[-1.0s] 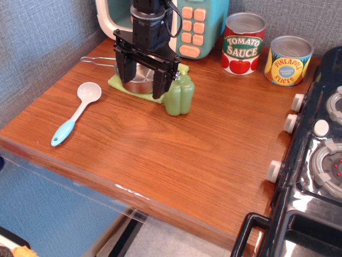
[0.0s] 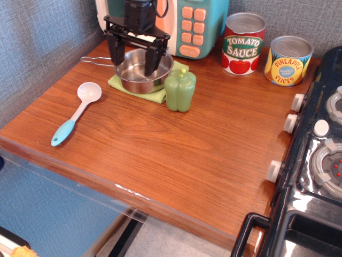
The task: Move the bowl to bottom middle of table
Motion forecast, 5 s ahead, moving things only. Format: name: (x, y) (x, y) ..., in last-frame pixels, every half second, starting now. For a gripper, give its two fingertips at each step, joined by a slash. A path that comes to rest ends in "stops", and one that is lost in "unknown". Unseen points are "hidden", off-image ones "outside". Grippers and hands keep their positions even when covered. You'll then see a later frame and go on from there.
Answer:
small steel pan with wire handle: (142, 71) (142, 71) (142, 71) (141, 70) (136, 61) (138, 67) (146, 119) (149, 145) (151, 149) stops
green bell pepper: (180, 90) (188, 91) (192, 92) (192, 92) (191, 94) (191, 94) hidden hidden (191, 94) stops
black robot gripper: (118, 65)/(149, 76) (142, 71)/(173, 80) (155, 70)/(178, 79) (160, 80)/(169, 85) (157, 70)/(164, 72) (162, 79)/(171, 82) (172, 137)/(180, 142) (171, 164)/(179, 170) (169, 171)/(179, 178) (172, 126)/(202, 145) (173, 118)/(206, 138)

